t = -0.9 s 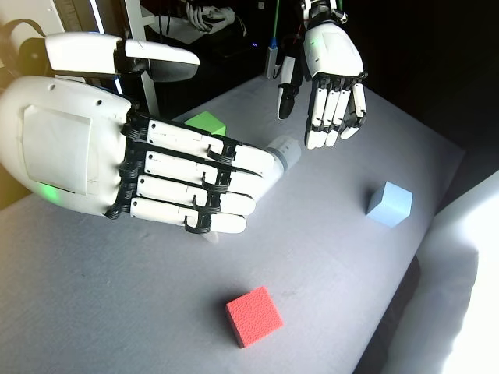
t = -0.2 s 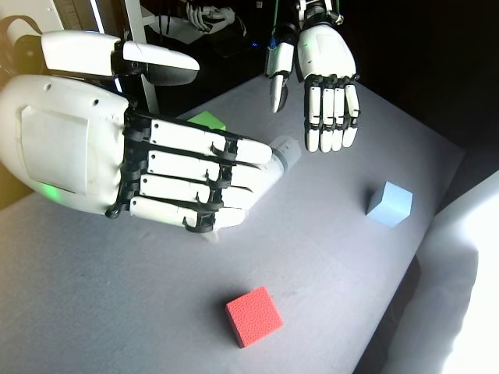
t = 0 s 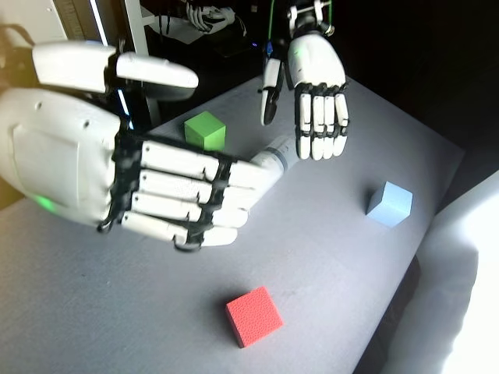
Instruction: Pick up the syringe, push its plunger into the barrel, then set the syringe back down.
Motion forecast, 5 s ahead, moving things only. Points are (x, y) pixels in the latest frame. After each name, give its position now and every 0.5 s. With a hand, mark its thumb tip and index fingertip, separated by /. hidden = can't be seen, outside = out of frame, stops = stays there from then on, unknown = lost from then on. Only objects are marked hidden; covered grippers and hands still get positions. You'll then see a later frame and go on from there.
large translucent plastic syringe: (251, 184) (250, 183) (248, 183) (246, 182) (244, 181) (242, 178) (245, 177) (246, 174) (246, 170) (251, 168) (256, 168)
left robot hand: (197, 81)/(268, 177) (197, 88)/(266, 184) (197, 95)/(263, 190) (196, 110)/(259, 205) (194, 122)/(255, 213) (186, 139)/(243, 226) (169, 135)/(235, 230) (177, 149)/(232, 226) (185, 163)/(228, 223) (200, 166)/(236, 223) (213, 155)/(243, 221)
right robot hand: (264, 125)/(303, 158) (252, 137)/(292, 172) (240, 150)/(281, 187) (238, 160)/(275, 198) (240, 164)/(272, 200) (239, 161)/(267, 194) (247, 155)/(279, 186) (248, 150)/(281, 184) (248, 146)/(282, 182) (252, 146)/(287, 181) (257, 145)/(292, 180)

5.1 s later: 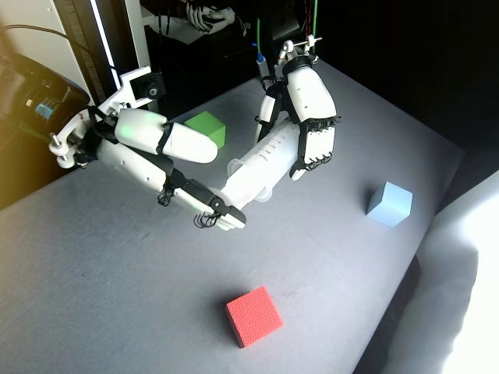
large translucent plastic syringe: (257, 168) (270, 155) (270, 151) (259, 153) (254, 161) (250, 168) (252, 170) (257, 175) (260, 181) (266, 178) (267, 180)
left robot hand: (217, 152)/(246, 221) (231, 127)/(260, 192) (222, 120)/(258, 191) (190, 152)/(234, 237) (182, 141)/(232, 216) (173, 128)/(229, 194) (169, 114)/(226, 176) (171, 117)/(227, 177) (175, 129)/(228, 185) (188, 139)/(242, 194) (192, 133)/(249, 192)
right robot hand: (258, 145)/(294, 179) (259, 143)/(292, 177) (260, 140)/(291, 175) (255, 139)/(283, 177) (252, 147)/(276, 183) (248, 154)/(271, 188) (246, 156)/(274, 193) (246, 160)/(279, 197) (247, 164)/(281, 197) (260, 151)/(293, 185) (243, 125)/(240, 161)

